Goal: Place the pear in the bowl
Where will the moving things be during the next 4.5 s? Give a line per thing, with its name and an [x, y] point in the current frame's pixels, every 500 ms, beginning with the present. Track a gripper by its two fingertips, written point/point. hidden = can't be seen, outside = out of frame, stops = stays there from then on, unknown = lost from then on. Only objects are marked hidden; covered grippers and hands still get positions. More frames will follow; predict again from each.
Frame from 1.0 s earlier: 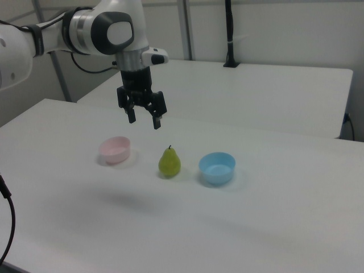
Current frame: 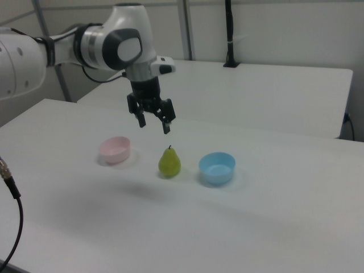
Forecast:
green pear: [169, 163] [170, 163] [171, 163] [167, 155] [159, 137] [148, 126] [134, 135] [119, 144] [115, 146] [115, 143]
gripper: [166, 132]/[144, 126] [180, 154]/[159, 148] [180, 163]/[159, 159] [179, 166]/[165, 164] [175, 144]/[162, 142] [148, 128]/[135, 124] [117, 131]/[105, 128] [119, 142]/[106, 139] [121, 134]/[103, 130] [131, 121]/[112, 117]

